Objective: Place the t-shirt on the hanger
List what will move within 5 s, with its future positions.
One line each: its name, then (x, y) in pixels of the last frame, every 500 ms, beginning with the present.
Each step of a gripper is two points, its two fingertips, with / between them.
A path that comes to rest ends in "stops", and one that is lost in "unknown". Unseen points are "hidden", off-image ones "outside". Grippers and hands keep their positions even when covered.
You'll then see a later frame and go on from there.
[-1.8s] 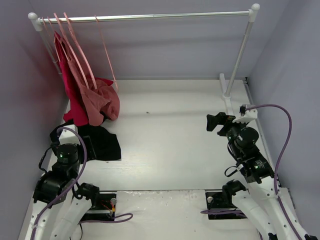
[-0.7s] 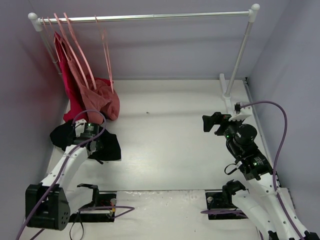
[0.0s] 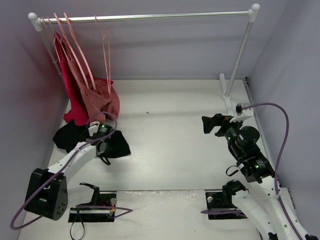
black t-shirt: (91, 140) (145, 149) (159, 151) (159, 151) (158, 151) (157, 111) (169, 108) (175, 124) (176, 128) (173, 131) (169, 131)
left gripper: (99, 140)/(102, 142) (165, 129)/(168, 130) (137, 129)/(151, 133) (124, 135)/(136, 139) (124, 140)/(130, 142) (119, 95)/(122, 96) (135, 101)/(138, 103) (130, 118)/(141, 121) (127, 126)/(138, 129) (127, 140)/(132, 142) (123, 146)/(129, 148)
right gripper: (206, 133)/(217, 136) (204, 131)/(215, 134) (198, 130)/(208, 132) (175, 137)/(185, 143) (154, 146)/(162, 155) (179, 94)/(182, 95) (191, 90)/(194, 89) (189, 110)/(191, 109) (180, 124)/(184, 130) (176, 133)/(179, 141) (177, 126)/(185, 131)

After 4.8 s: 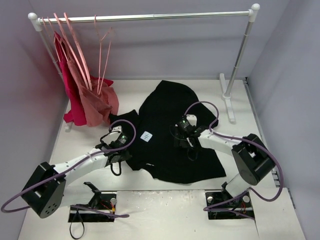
black t-shirt: (170, 134) (168, 128) (166, 123) stops
thin pink wire hanger: (103, 61) (104, 61) (105, 61) (105, 61) (105, 61) (105, 61) (105, 57) (103, 55) (123, 104) (140, 139) (138, 140)
left gripper: (125, 151)/(128, 154) (121, 140)/(131, 143) (117, 129)/(134, 133) (108, 85)/(132, 87) (96, 58)/(122, 59) (93, 52)/(112, 52) (103, 54)/(106, 54) (101, 59)/(104, 59) (115, 107)/(118, 108) (132, 139)/(134, 141) (130, 140)/(132, 142)
right gripper: (176, 136)/(178, 143) (178, 116)/(193, 119) (180, 97)/(208, 95) (179, 98)/(206, 97) (178, 104)/(185, 119) (177, 107)/(179, 126) (177, 107)/(179, 126) (177, 107)/(179, 126) (174, 113)/(178, 131) (169, 131)/(174, 145) (166, 142)/(173, 155)

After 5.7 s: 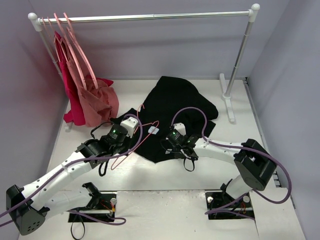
black t-shirt: (166, 121) (166, 121) (166, 121) (166, 121) (166, 121) (167, 120) (168, 118) (168, 117) (169, 113) stops
thin pink wire hanger: (137, 139) (137, 139) (137, 139) (137, 140) (137, 140) (140, 141) (149, 143) (155, 144) (162, 137) (163, 126) (162, 125)
left gripper: (130, 139)/(131, 141) (129, 139)/(131, 141) (129, 139)/(131, 141) (129, 140)/(131, 142) (129, 140)/(131, 142) (131, 142)/(133, 145) (136, 149)/(138, 151) (143, 149)/(145, 151) (154, 142)/(156, 145) (158, 130)/(160, 133) (157, 130)/(159, 132)
right gripper: (165, 143)/(173, 155) (162, 140)/(171, 153) (160, 144)/(169, 155) (161, 147)/(168, 156) (164, 149)/(168, 153) (170, 142)/(172, 144) (179, 127)/(181, 129) (179, 123)/(181, 125) (179, 107)/(181, 109) (178, 96)/(180, 99) (173, 100)/(175, 103)

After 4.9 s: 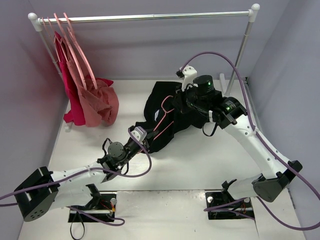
thin pink wire hanger: (162, 125) (163, 124) (164, 122) (162, 119) (163, 120) (164, 120) (165, 120) (165, 121) (165, 120) (166, 111) (168, 103)
left gripper: (155, 130)/(158, 133) (159, 129)/(161, 131) (159, 127)/(161, 129) (156, 126)/(158, 128) (156, 126)/(158, 129) (157, 127)/(159, 130) (158, 128)/(160, 131) (158, 128)/(160, 131) (157, 124)/(160, 127) (154, 103)/(160, 104) (143, 105)/(160, 112)
right gripper: (174, 100)/(176, 103) (171, 101)/(173, 103) (173, 93)/(177, 111) (181, 95)/(187, 109) (179, 99)/(188, 111) (178, 100)/(187, 110) (175, 102)/(183, 111) (170, 106)/(176, 113) (169, 106)/(171, 110) (170, 105)/(172, 108) (174, 100)/(176, 103)

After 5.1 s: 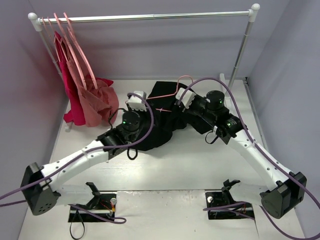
black t-shirt: (170, 115) (170, 116) (170, 116) (170, 116) (170, 116) (170, 116) (168, 115) (167, 115) (164, 113) (162, 111) (161, 111)
thin pink wire hanger: (169, 102) (167, 106) (168, 104) (168, 104) (168, 104) (168, 104) (169, 105) (169, 106) (171, 108) (170, 108) (169, 107)
left gripper: (142, 106)/(160, 113) (145, 119)/(163, 122) (144, 125)/(162, 127) (138, 121)/(156, 123) (144, 119)/(161, 124) (151, 119)/(166, 125) (153, 118)/(158, 120) (144, 112)/(147, 113) (129, 102)/(132, 103) (123, 95)/(126, 96) (120, 92)/(123, 93)
right gripper: (174, 99)/(177, 102) (173, 102)/(175, 105) (174, 101)/(177, 104) (174, 101)/(177, 104) (174, 101)/(177, 104) (174, 101)/(177, 104) (175, 101)/(177, 104) (175, 102)/(177, 105) (175, 106)/(178, 109) (173, 108)/(175, 111) (172, 109)/(174, 112)

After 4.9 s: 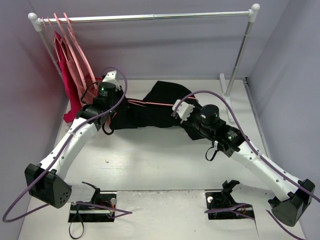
black t-shirt: (161, 111) (160, 109) (156, 106) (157, 101) (158, 98) (162, 119) (166, 121) (168, 121) (170, 122) stops
thin pink wire hanger: (169, 107) (168, 106) (164, 102) (161, 91) (162, 80) (161, 113) (168, 109) (173, 106) (173, 109) stops
left gripper: (120, 92)/(123, 94) (118, 89)/(121, 90) (116, 83)/(119, 84) (124, 75)/(127, 76) (127, 65)/(130, 66) (137, 84)/(140, 86) (143, 87)/(146, 88) (144, 87)/(147, 89) (140, 99)/(144, 102) (136, 106)/(143, 110) (134, 110)/(143, 114)
right gripper: (173, 109)/(174, 112) (171, 108)/(173, 111) (166, 103)/(168, 106) (162, 90)/(164, 93) (168, 80)/(169, 83) (166, 110)/(168, 113) (175, 105)/(177, 108) (181, 101)/(183, 104) (180, 102)/(182, 105) stops

